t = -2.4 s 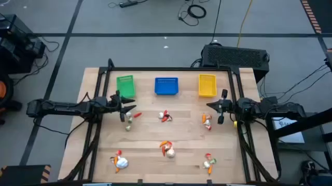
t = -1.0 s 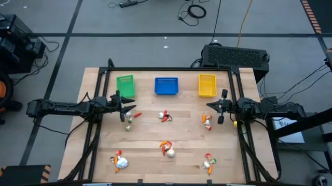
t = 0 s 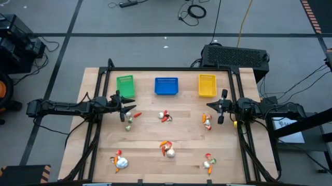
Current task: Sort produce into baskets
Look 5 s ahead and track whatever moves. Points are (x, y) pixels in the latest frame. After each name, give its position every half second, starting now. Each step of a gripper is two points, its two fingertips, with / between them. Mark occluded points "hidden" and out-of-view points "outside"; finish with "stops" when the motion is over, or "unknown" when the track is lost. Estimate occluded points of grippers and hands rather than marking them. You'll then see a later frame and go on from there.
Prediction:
robot's left gripper: (135, 101)/(136, 106) (135, 101)/(136, 106) (135, 101)/(136, 106) (135, 101)/(136, 105) (142, 103)/(142, 108) (153, 113)/(152, 118) (152, 118)/(151, 124) (133, 120)/(133, 128) (129, 125)/(130, 132) (127, 125)/(128, 133) (127, 125)/(127, 132)
robot's right gripper: (206, 105)/(206, 105) (206, 105)/(206, 105) (206, 105)/(206, 105) (208, 100)/(208, 100) (205, 98)/(205, 98) (185, 107)/(185, 106) (178, 118)/(178, 116) (178, 119)/(178, 116) (177, 116)/(177, 113) stops

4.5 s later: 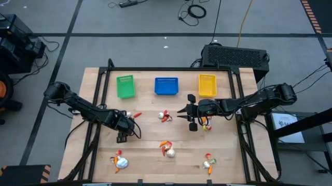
robot's left gripper: (127, 125)/(128, 133) (127, 125)/(127, 132) (127, 126)/(127, 130) (127, 129)/(127, 131) (134, 118)/(134, 121) (124, 87)/(125, 89) (125, 85)/(127, 90) (130, 89)/(132, 94) (149, 105)/(149, 111) (163, 118)/(162, 125) (172, 118)/(171, 124)

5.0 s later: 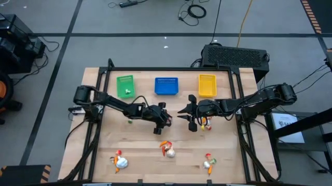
robot's left gripper: (172, 118)/(171, 124) (174, 116)/(173, 122) (172, 115)/(171, 121) (171, 116)/(170, 120) (174, 115)/(174, 119) (156, 105)/(156, 109) (130, 86)/(131, 90) (124, 80)/(127, 84) (123, 83)/(127, 88) (139, 98)/(140, 105) (145, 106)/(144, 113)
robot's right gripper: (177, 116)/(178, 113) (178, 116)/(178, 113) (178, 117)/(178, 114) (178, 117)/(178, 114) (178, 117)/(178, 114) (179, 117)/(179, 114) (179, 117)/(180, 114) (179, 117)/(180, 114) (180, 119)/(180, 116) (191, 133)/(192, 131) (202, 135)/(204, 133)

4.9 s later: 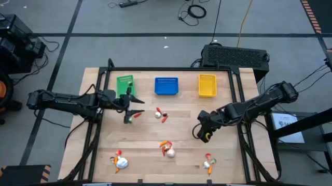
robot's left gripper: (145, 103)/(144, 111) (144, 111)/(142, 118) (147, 117)/(144, 124) (148, 116)/(145, 124) (148, 117)/(146, 124) (149, 116)/(147, 123) (154, 120)/(151, 127) (175, 133)/(172, 141) (185, 131)/(183, 139) (186, 130)/(184, 136) (185, 132)/(184, 134)
robot's right gripper: (201, 133)/(202, 131) (208, 148)/(210, 147) (209, 137)/(211, 136) (209, 128)/(214, 124) (207, 129)/(214, 125) (209, 129)/(212, 127) (197, 133)/(199, 131) (186, 134)/(187, 132) stops

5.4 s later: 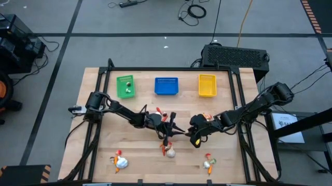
red-capped mushroom: (186, 133) hidden hidden hidden hidden (131, 93) stops
robot's left gripper: (185, 132)/(184, 133) (167, 116)/(167, 117) (129, 91)/(129, 92) (124, 83)/(125, 85) (125, 84)/(127, 88) (141, 116)/(140, 120) (126, 153)/(123, 158) (117, 155)/(116, 161) (112, 156)/(111, 162) stops
robot's right gripper: (186, 135)/(187, 131) (186, 134)/(188, 127) (185, 130)/(188, 123) (184, 129)/(187, 122) (184, 129)/(187, 122) (182, 132)/(185, 125) (182, 132)/(185, 125) (183, 132)/(185, 124) (181, 127)/(184, 119) (178, 120)/(181, 112) (178, 119)/(180, 111)

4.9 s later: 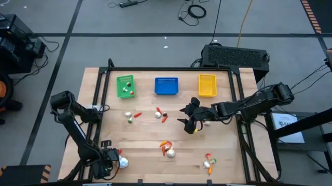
robot's left gripper: (112, 157)/(112, 162) (112, 159)/(112, 160) (117, 124)/(118, 125) (118, 88)/(118, 89) (120, 83)/(121, 84) (121, 81)/(123, 84) (120, 86)/(123, 90) (134, 107)/(134, 112) (137, 116)/(135, 121) (160, 122)/(159, 128) (167, 113)/(167, 118)
robot's right gripper: (178, 119)/(180, 111) (178, 119)/(180, 111) (177, 119)/(180, 111) (177, 119)/(180, 111) (179, 123)/(181, 116) (181, 129)/(183, 121) (181, 130)/(184, 123) (183, 131)/(186, 124) (183, 131)/(186, 124) (183, 130)/(186, 123) (185, 128)/(189, 121)

